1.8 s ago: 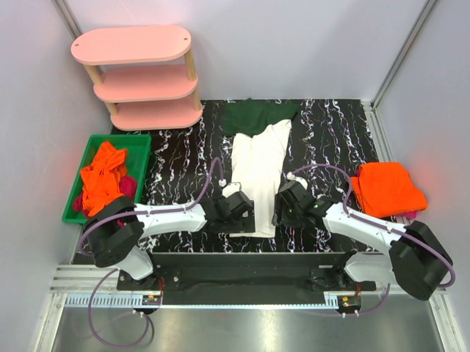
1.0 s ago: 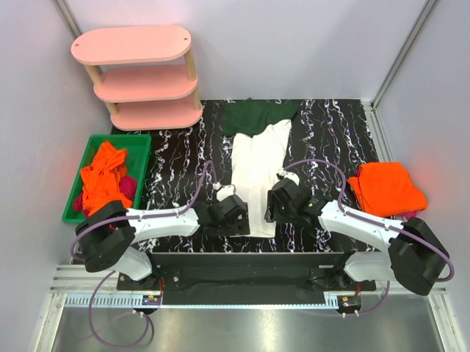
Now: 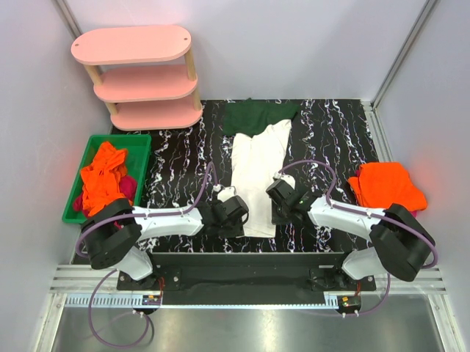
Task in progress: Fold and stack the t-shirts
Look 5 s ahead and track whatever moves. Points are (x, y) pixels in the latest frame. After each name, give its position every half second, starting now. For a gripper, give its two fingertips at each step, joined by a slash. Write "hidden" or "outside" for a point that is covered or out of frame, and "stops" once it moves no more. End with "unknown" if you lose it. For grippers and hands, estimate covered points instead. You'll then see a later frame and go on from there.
robot's left gripper: (234, 235)/(242, 234) (235, 235)/(237, 235) (236, 235)/(236, 235) (234, 235)/(234, 235) (217, 236)/(236, 234) (211, 236)/(234, 234) (212, 228)/(235, 225) (214, 228)/(237, 227) (217, 229)/(238, 228) (232, 230)/(236, 230) (235, 231)/(235, 231)
robot's right gripper: (273, 220)/(275, 220) (280, 220)/(280, 220) (288, 225)/(288, 225) (292, 229)/(292, 229) (290, 225)/(304, 229) (281, 226)/(293, 228) (279, 231)/(289, 232) (277, 234)/(285, 236) (276, 234)/(283, 235) (279, 237)/(286, 238) (283, 238)/(283, 238)

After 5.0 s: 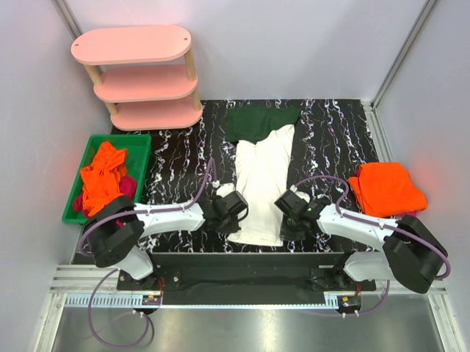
white and dark green t-shirt: (261, 172) (260, 177) (259, 177) (259, 160) (259, 152) (259, 148) stops
robot's left gripper: (235, 231)/(235, 231) (233, 240)/(233, 240) (231, 239)/(231, 239) (229, 190)/(229, 190) (230, 164)/(230, 164) (233, 142)/(233, 142) (238, 147)/(238, 147) (221, 145)/(238, 141) (215, 163)/(234, 159) (237, 174)/(238, 174) (243, 178)/(243, 178)
robot's right gripper: (283, 238)/(283, 238) (286, 240)/(286, 240) (288, 235)/(288, 235) (279, 192)/(279, 192) (288, 155)/(288, 155) (288, 136)/(288, 136) (290, 140)/(290, 140) (279, 135)/(298, 140) (278, 156)/(296, 159) (274, 159)/(274, 159) (261, 153)/(261, 153)

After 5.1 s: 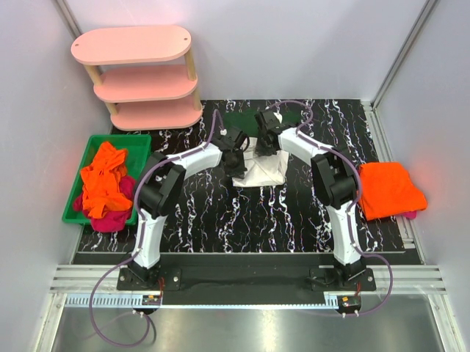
robot's left gripper: (243, 178)/(243, 178) (243, 179)/(244, 179) (239, 185)/(241, 185) (238, 180)/(241, 180) (243, 159)/(246, 159) (244, 150)/(248, 149) (243, 144)/(248, 142) (235, 157)/(239, 156) (239, 179)/(243, 178) (247, 184)/(250, 183) (247, 188)/(250, 187)
robot's right gripper: (260, 153)/(260, 153) (265, 128)/(265, 128) (271, 130)/(271, 130) (266, 128)/(266, 128) (271, 165)/(271, 165) (269, 179)/(269, 179) (269, 179)/(269, 179) (257, 150)/(257, 150) (259, 152)/(259, 152) (270, 145)/(270, 145) (278, 137)/(278, 137)

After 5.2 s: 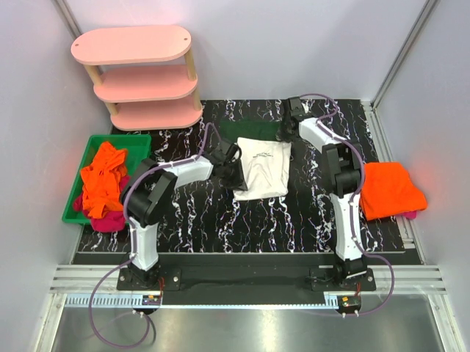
white and dark green t-shirt: (260, 158) (258, 160) (258, 161) (258, 161) (258, 161) (258, 161) (258, 161) (258, 161) (258, 161) (259, 177) (259, 185)
robot's left gripper: (244, 191)/(246, 190) (234, 194)/(239, 193) (233, 204)/(238, 203) (233, 204)/(239, 203) (233, 204)/(239, 203) (234, 204)/(239, 203) (231, 205)/(238, 204) (229, 206)/(236, 205) (236, 202)/(236, 202) (231, 219)/(231, 219) (233, 231)/(233, 231)
robot's right gripper: (278, 138)/(280, 139) (279, 139)/(288, 142) (282, 195)/(291, 196) (283, 196)/(291, 198) (280, 200)/(288, 202) (277, 195)/(282, 196) (279, 195)/(279, 195) (279, 195)/(279, 195) (279, 196)/(279, 196) (289, 216)/(289, 216) (293, 223)/(293, 223)

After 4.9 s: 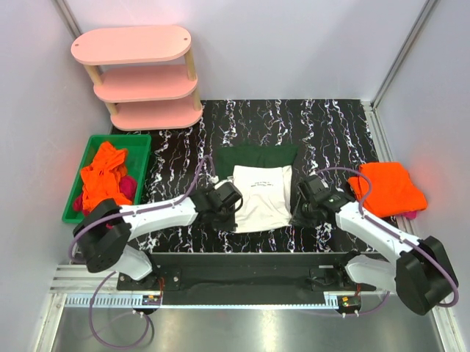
white and dark green t-shirt: (259, 187) (258, 180) (257, 174) (254, 167) (255, 160) (256, 154) (256, 150) (256, 150) (255, 154) (255, 181) (256, 202)
robot's left gripper: (233, 230)/(233, 230) (231, 222)/(231, 222) (227, 189)/(227, 189) (228, 157)/(228, 157) (231, 145)/(231, 145) (228, 139)/(229, 139) (216, 141)/(228, 136) (235, 146)/(244, 143) (236, 154)/(244, 151) (234, 183)/(241, 181) (233, 207)/(240, 206)
robot's right gripper: (292, 222)/(292, 222) (294, 208)/(294, 208) (289, 176)/(289, 176) (291, 151)/(291, 151) (289, 143)/(289, 143) (283, 136)/(283, 136) (282, 131)/(295, 135) (274, 143)/(277, 144) (272, 147)/(275, 148) (272, 175)/(274, 175) (275, 200)/(277, 200)

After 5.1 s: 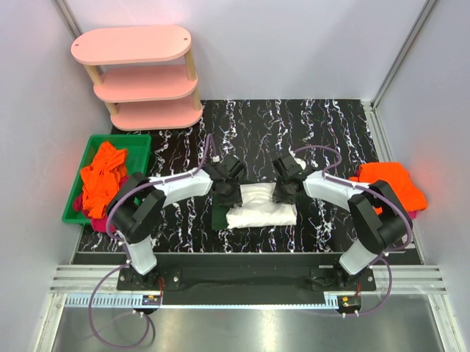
white and dark green t-shirt: (256, 206) (256, 206) (256, 204) (256, 202) (256, 202) (256, 202) (255, 202) (254, 202) (249, 200) (257, 200) (277, 190)
robot's left gripper: (232, 207)/(239, 206) (237, 189)/(244, 188) (240, 194)/(247, 194) (239, 191)/(247, 190) (237, 188)/(245, 187) (236, 194)/(245, 193) (235, 196)/(244, 195) (233, 194)/(242, 194) (232, 195)/(241, 194) (232, 196)/(241, 195) (230, 201)/(239, 200)
robot's right gripper: (274, 199)/(278, 200) (272, 177)/(276, 177) (276, 187)/(279, 187) (280, 181)/(290, 183) (288, 187)/(303, 193) (289, 202)/(305, 209) (287, 209)/(304, 216) (287, 210)/(298, 215) (284, 211)/(284, 211) (291, 207)/(291, 207) (303, 178)/(303, 178)

